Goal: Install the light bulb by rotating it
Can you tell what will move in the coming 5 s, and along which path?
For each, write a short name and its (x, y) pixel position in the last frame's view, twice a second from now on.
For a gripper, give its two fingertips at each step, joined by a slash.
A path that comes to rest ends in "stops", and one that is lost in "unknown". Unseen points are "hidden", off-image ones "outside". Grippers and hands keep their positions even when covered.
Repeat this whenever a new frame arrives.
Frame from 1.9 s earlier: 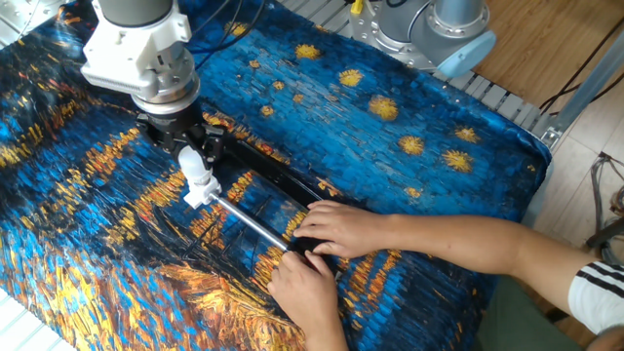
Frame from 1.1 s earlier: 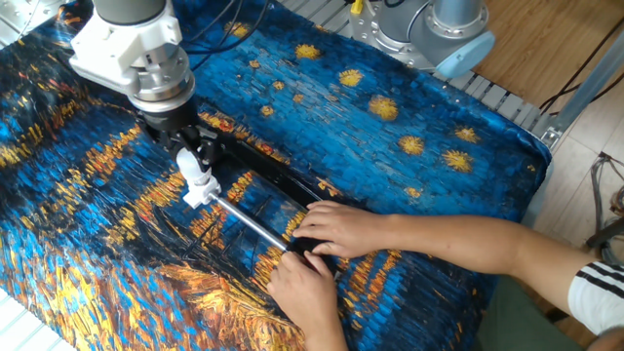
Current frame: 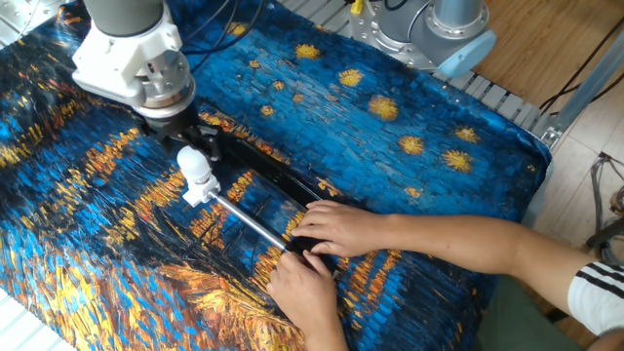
gripper: (212, 164)/(173, 151) (219, 157)/(176, 152) (213, 152)/(168, 157) (213, 147)/(170, 160) (212, 148)/(173, 163) (214, 151)/(177, 167) (212, 155)/(179, 170) (210, 157)/(180, 172) (208, 161)/(182, 172) (209, 163)/(186, 172) (205, 167)/(184, 172)

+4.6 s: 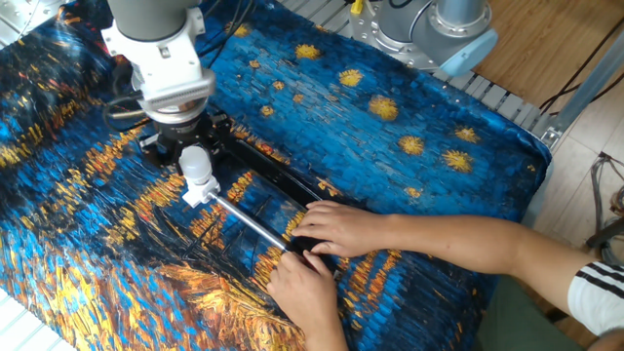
gripper: (208, 163)/(187, 171) (203, 168)/(183, 172) (200, 168)/(173, 169) (203, 171)/(164, 171) (205, 170)/(162, 169) (212, 160)/(169, 161) (212, 157)/(169, 168) (207, 162)/(167, 180) stops

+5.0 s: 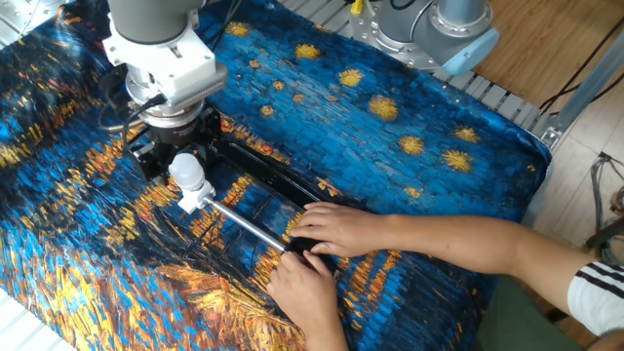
gripper: (204, 157)/(167, 181) (201, 144)/(163, 168) (204, 133)/(167, 156) (200, 138)/(164, 163) (198, 144)/(162, 169) (198, 147)/(163, 172) (200, 153)/(166, 178) (203, 157)/(170, 181) (204, 161)/(173, 182) (204, 161)/(178, 179) (201, 162)/(181, 175)

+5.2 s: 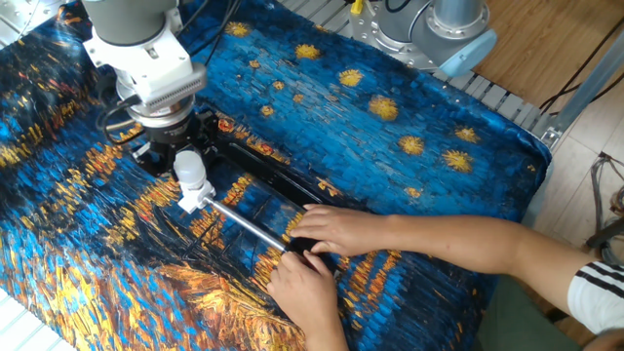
white light bulb: (190, 171) (189, 171) (181, 170) (175, 174) (176, 178) (181, 177) (186, 173) stops
gripper: (199, 164)/(181, 175) (196, 172)/(180, 179) (179, 169)/(162, 173) (189, 177)/(144, 181) (189, 175)/(148, 178) (204, 167)/(159, 177) (216, 161)/(174, 181) (216, 155)/(178, 179) (214, 154)/(180, 178) (210, 156)/(179, 179) (205, 162)/(179, 181)

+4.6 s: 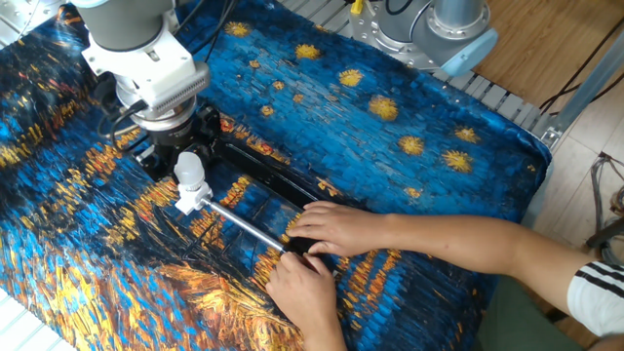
gripper: (209, 157)/(179, 180) (204, 163)/(179, 182) (198, 169)/(177, 183) (194, 174)/(177, 183) (186, 176)/(167, 181) (179, 182)/(161, 183) (189, 180)/(154, 179) (198, 174)/(153, 174) (209, 166)/(164, 169) (210, 157)/(164, 169) (204, 157)/(162, 177)

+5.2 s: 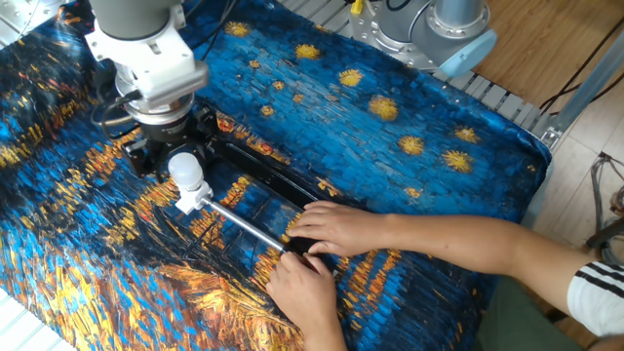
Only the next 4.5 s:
gripper: (203, 157)/(163, 178) (203, 155)/(168, 179) (205, 155)/(171, 179) (205, 157)/(175, 179) (199, 162)/(177, 177) (194, 167)/(177, 176) (192, 173)/(175, 179) (183, 176)/(167, 178) (179, 175)/(161, 173) (199, 169)/(161, 164)

